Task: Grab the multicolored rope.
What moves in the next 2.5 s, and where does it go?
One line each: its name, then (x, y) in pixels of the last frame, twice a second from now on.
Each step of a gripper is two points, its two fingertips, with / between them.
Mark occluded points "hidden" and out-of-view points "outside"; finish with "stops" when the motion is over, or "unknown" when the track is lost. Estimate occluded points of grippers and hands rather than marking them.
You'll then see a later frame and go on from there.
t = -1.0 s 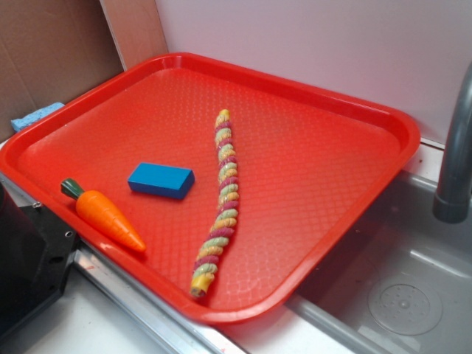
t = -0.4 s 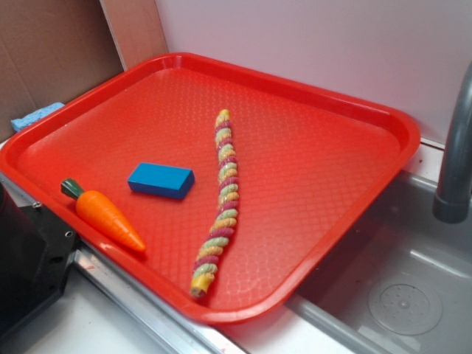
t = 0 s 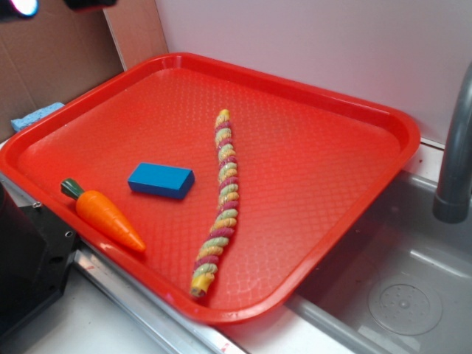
multicolored rope: (228, 204) (228, 204) (228, 204) (231, 203) (237, 196) (190, 113)
robot's right gripper: (35, 17)/(98, 7) (134, 108)/(203, 90) (193, 187)/(260, 176) (223, 213)/(272, 205) (229, 205)/(256, 201) (185, 105)/(209, 105)

